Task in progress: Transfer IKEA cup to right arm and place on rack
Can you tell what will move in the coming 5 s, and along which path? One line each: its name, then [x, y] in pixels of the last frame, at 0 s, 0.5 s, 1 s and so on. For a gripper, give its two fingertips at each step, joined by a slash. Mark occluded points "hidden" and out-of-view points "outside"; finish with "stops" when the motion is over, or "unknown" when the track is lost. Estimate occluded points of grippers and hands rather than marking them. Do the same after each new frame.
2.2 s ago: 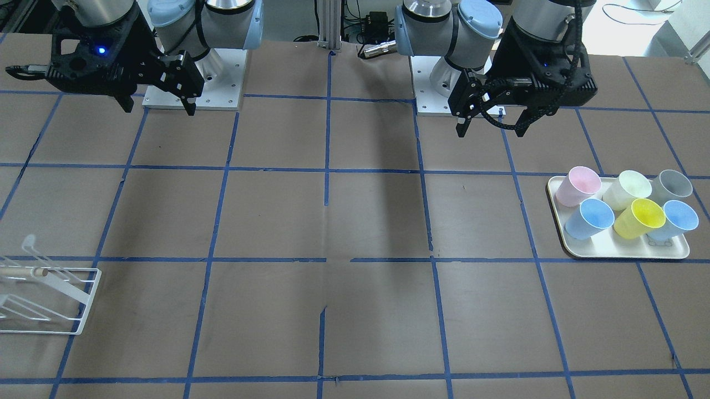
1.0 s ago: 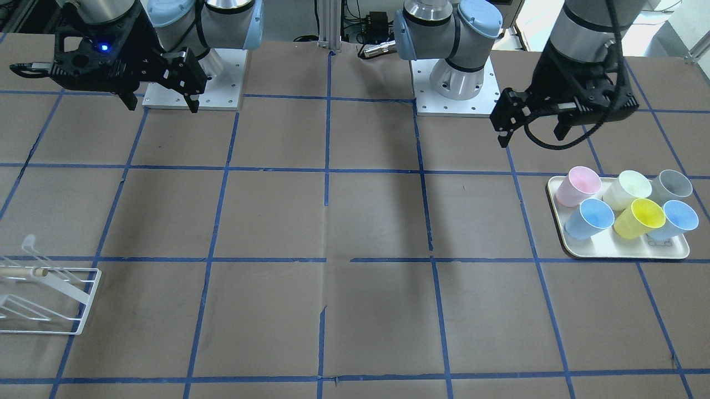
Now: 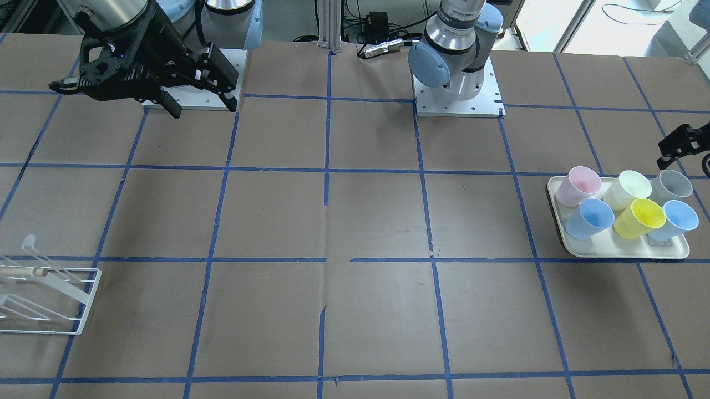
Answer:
grey plastic cup: [668, 188] [668, 188] [668, 188] [668, 188] [669, 189] [671, 189] [677, 186] [691, 164] [670, 139] [615, 134] [548, 140]
robot's left gripper: [707, 168]/[661, 167] outside/[681, 180] outside/[682, 183] outside/[680, 188] [705, 198]/[674, 190] [689, 197]/[683, 195] [692, 190]/[691, 190] outside [695, 142]/[694, 141] [624, 147]/[624, 145] [550, 164]/[550, 162]
robot's right gripper: [228, 110]/[178, 115] [258, 100]/[212, 113] [277, 105]/[241, 123] [283, 97]/[257, 123] [279, 95]/[260, 125] [305, 92]/[289, 125] [324, 81]/[308, 120] [324, 84]/[310, 123] [323, 78]/[319, 119] [327, 85]/[327, 122] [342, 87]/[341, 118]

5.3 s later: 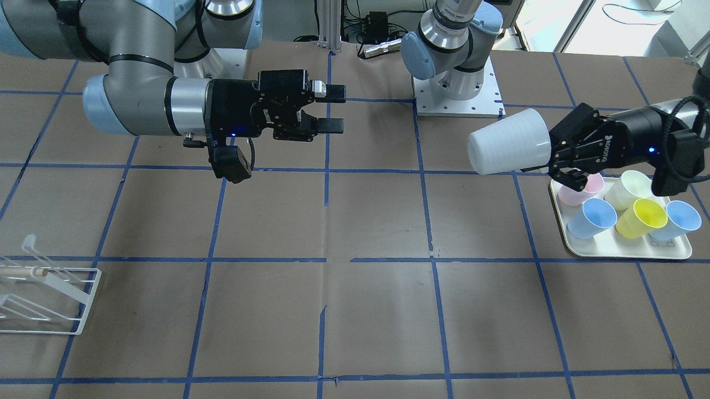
grey plastic cup: [510, 143] [444, 137] [426, 132] [414, 128] [402, 125] [390, 124] [387, 124] [386, 125] [382, 127] [367, 132] [339, 141]
robot's left gripper: [520, 165]/[520, 163] [443, 158]/[443, 156] [426, 150]/[426, 149] [418, 143]/[419, 141] [402, 145]/[403, 144] [393, 142]/[393, 140] [391, 143]/[392, 141] [393, 145]/[400, 120] [422, 146]/[439, 106] [444, 136]/[468, 95] [449, 125]/[473, 80]
robot's right gripper: [344, 92]/[342, 121] [354, 97]/[353, 123] [356, 100]/[356, 125] [369, 104]/[367, 127] [372, 103]/[370, 124] [373, 105]/[371, 125] [378, 108]/[376, 123] [378, 109]/[375, 124] [376, 110]/[373, 123] [367, 114]/[366, 126] [336, 121]/[336, 132]

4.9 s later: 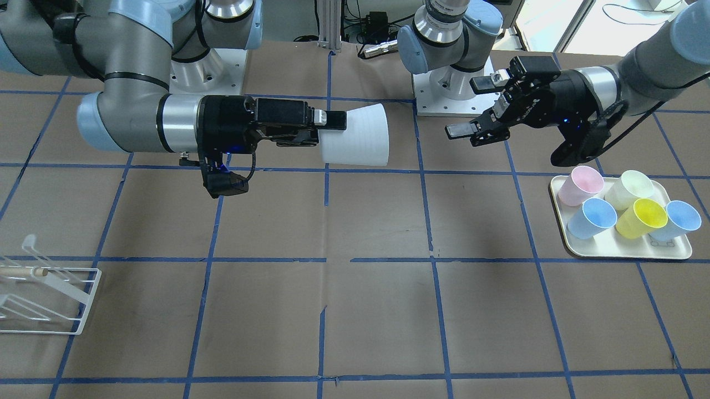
grey plastic cup: [356, 136] [296, 152] [231, 164] [157, 170] [82, 176] [51, 199] [29, 225] [19, 239] [17, 245] [20, 248] [26, 250]
robot's left gripper: [447, 129]/[472, 85] [448, 110]/[470, 58] [429, 84]/[441, 18] [434, 92]/[433, 31] [450, 118]/[432, 72] [437, 135]/[404, 105] [432, 143]/[387, 133] [453, 143]/[401, 139] [460, 136]/[407, 132] [480, 137]/[427, 136] [493, 136]/[440, 135]
robot's right gripper: [345, 120]/[346, 131] [301, 133]/[295, 142] [245, 147]/[226, 153] [194, 155]/[165, 158] [115, 163]/[76, 163] [46, 182]/[7, 179] [35, 214]/outside [26, 227]/outside [29, 235]/outside [33, 235]/outside [40, 239]/[6, 236]

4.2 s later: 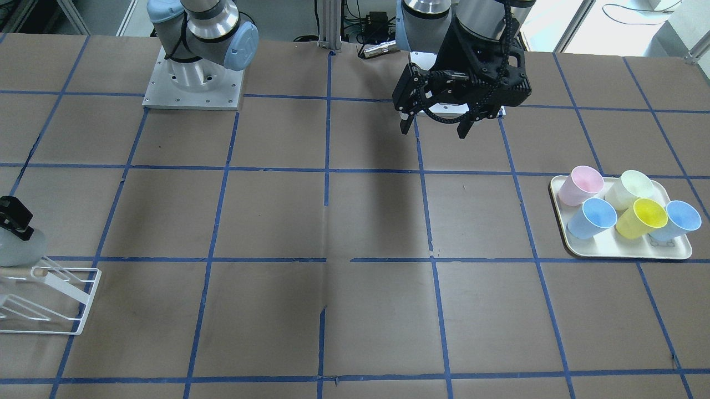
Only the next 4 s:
grey plastic cup: [17, 247] [22, 249] [28, 251] [36, 251] [41, 250] stops
robot's left gripper: [466, 136]/[414, 133] [487, 138]/[434, 137] [495, 137]/[442, 136] stops
robot's right gripper: [30, 235]/outside [35, 237]/[1, 233] [43, 240]/[10, 237] [50, 244]/[17, 241] [53, 243]/[9, 239] [52, 222]/[3, 218] [83, 142]/[31, 138] [155, 110]/[104, 101] [204, 107]/[154, 99]

